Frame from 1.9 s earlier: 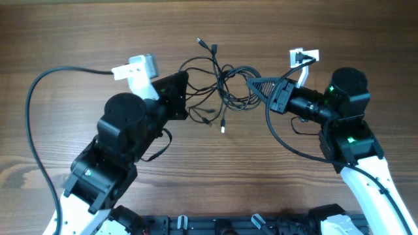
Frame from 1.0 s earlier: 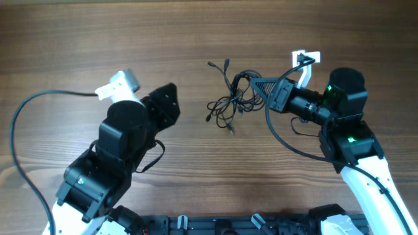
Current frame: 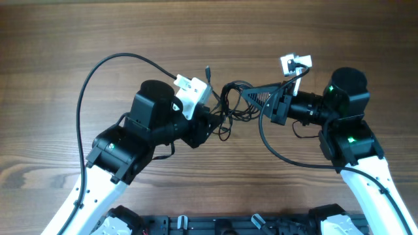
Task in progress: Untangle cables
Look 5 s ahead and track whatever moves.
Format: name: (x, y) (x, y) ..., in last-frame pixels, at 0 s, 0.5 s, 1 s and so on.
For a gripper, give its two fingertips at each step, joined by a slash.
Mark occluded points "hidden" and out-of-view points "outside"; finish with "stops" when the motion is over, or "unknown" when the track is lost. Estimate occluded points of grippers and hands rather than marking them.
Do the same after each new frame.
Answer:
tangled black cable bundle: (232, 104) (233, 100) (234, 106) (228, 107) (238, 102) (245, 114) (234, 117) (232, 119) (223, 113) (234, 121) (237, 126)
robot's left gripper: (210, 111)/(222, 119) (218, 118)/(225, 124) (227, 114)/(227, 115) (157, 85)/(157, 85) (138, 101)/(166, 90) (197, 87)/(227, 107) (236, 93)/(259, 127) (249, 103)/(249, 103) (221, 75)/(222, 75) (235, 112)/(235, 112) (236, 109)/(236, 110)
robot's right gripper: (243, 92)/(244, 92) (246, 87)/(246, 87) (244, 86)/(245, 86) (252, 93)/(252, 93) (244, 83)/(244, 83) (264, 85)/(264, 86) (259, 93)/(259, 93) (256, 95)/(256, 95) (270, 74)/(282, 99) (268, 116)/(297, 106) (263, 120)/(282, 113)

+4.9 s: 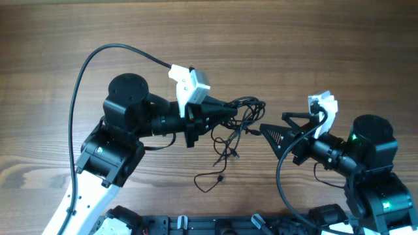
tangled black cable bundle: (236, 127) (239, 119) (241, 110) (247, 113) (252, 119) (250, 114) (249, 114) (246, 116) (246, 121) (249, 126) (249, 119)
robot's left gripper: (236, 110)/(236, 110) (236, 106)/(236, 106) (245, 90)/(245, 90) (250, 98)/(250, 98) (258, 107)/(258, 107) (254, 105)/(254, 105) (242, 103)/(242, 103) (242, 103)/(242, 103) (235, 94)/(235, 94) (240, 121)/(240, 122) (239, 90)/(239, 90)
robot's right gripper: (262, 126)/(283, 115) (266, 110)/(280, 110) (265, 110)/(279, 110) (268, 104)/(284, 107) (268, 103)/(286, 94) (279, 97)/(288, 95) (274, 95)/(286, 92) (263, 97)/(274, 88) (261, 97)/(270, 85) (282, 67)/(298, 54) (261, 96)/(275, 84)

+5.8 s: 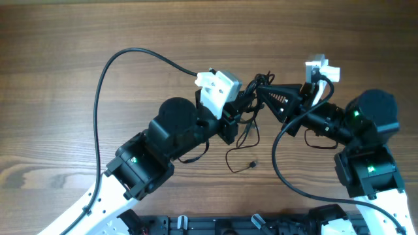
tangled black cable bundle: (250, 108) (242, 106) (253, 105) (273, 129) (264, 123) (257, 91) (264, 104) (263, 108) (252, 99) (257, 113) (268, 130)
robot's left gripper: (253, 94)/(253, 94) (237, 90)/(237, 90) (231, 93)/(231, 93) (258, 145)/(258, 145) (247, 112)/(247, 112) (244, 91)/(244, 92) (256, 104)/(256, 104) (255, 115)/(255, 116) (244, 87)/(244, 87) (251, 106)/(251, 106) (263, 116)/(264, 124)
robot's right gripper: (258, 88)/(258, 88) (270, 86)/(270, 86) (331, 65)/(331, 65) (339, 62)/(340, 60) (336, 46)/(343, 55) (314, 72)/(326, 66) (275, 85)/(276, 77) (341, 43)/(342, 43) (312, 91)/(328, 105) (303, 109)/(312, 83) (278, 114)/(278, 114)

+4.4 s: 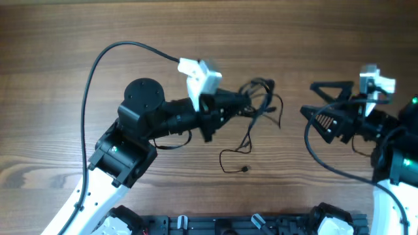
tangled black cable bundle: (255, 110) (267, 128) (269, 122) (269, 115) (267, 123) (267, 118) (265, 122) (260, 108) (268, 115) (275, 118) (282, 114)
robot's left gripper: (249, 99)/(249, 100) (263, 121)/(263, 123) (219, 68)/(227, 72) (236, 97)/(240, 97) (233, 97)/(242, 95) (249, 94)/(261, 130) (260, 102)/(261, 105) (248, 95)/(248, 96) (257, 96)/(257, 96) (266, 105)/(266, 105) (279, 111)/(280, 111)
robot's right gripper: (302, 108)/(311, 86) (278, 116)/(278, 112) (280, 101)/(280, 101) (281, 100)/(281, 99) (278, 108)/(279, 108) (278, 97)/(278, 97) (276, 103)/(276, 103) (300, 92)/(301, 73) (297, 106)/(296, 83) (297, 107)/(296, 84) (284, 79)/(284, 79)

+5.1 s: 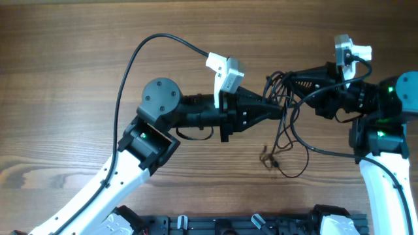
tangled black cable bundle: (283, 113) (267, 109) (258, 106) (268, 109) (266, 107) (262, 106) (258, 105) (261, 107) (265, 110) (263, 109) (266, 105)
robot's left gripper: (280, 110)/(280, 111) (269, 102)/(269, 102) (254, 80)/(254, 80) (268, 94)/(268, 94) (253, 79)/(253, 79) (253, 87)/(253, 87) (252, 85)/(252, 85) (259, 88)/(259, 88) (265, 89)/(265, 89) (263, 86)/(264, 86) (269, 87)/(269, 87)
robot's right gripper: (283, 78)/(283, 77) (287, 87)/(287, 86) (275, 118)/(270, 87) (306, 81)/(306, 58) (282, 97)/(280, 65) (284, 100)/(285, 62) (274, 107)/(271, 69) (268, 113)/(263, 74) (269, 110)/(264, 72) (269, 117)/(264, 76) (263, 123)/(255, 81)

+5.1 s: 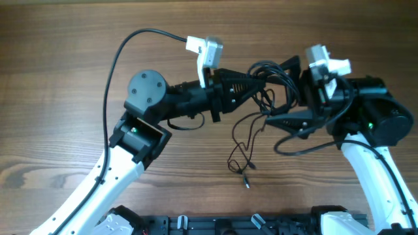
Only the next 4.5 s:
tangled black cable bundle: (266, 104) (263, 111) (260, 118) (261, 124) (262, 128) (261, 126) (267, 131) (266, 126) (264, 121) (263, 123)
robot's left gripper: (265, 82)/(265, 82) (241, 71)/(242, 71) (249, 78)/(249, 78) (257, 103)/(257, 104) (263, 110)/(263, 110) (261, 111)/(261, 111) (270, 114)/(270, 115) (269, 105)/(269, 105) (260, 98)/(260, 98) (258, 98)/(258, 98)
robot's right gripper: (265, 120)/(259, 79) (300, 46)/(298, 55) (276, 83)/(300, 69) (265, 126)/(268, 83) (262, 129)/(265, 82) (265, 129)/(270, 78) (267, 121)/(274, 70) (265, 109)/(272, 63) (265, 99)/(277, 54) (267, 101)/(274, 59)

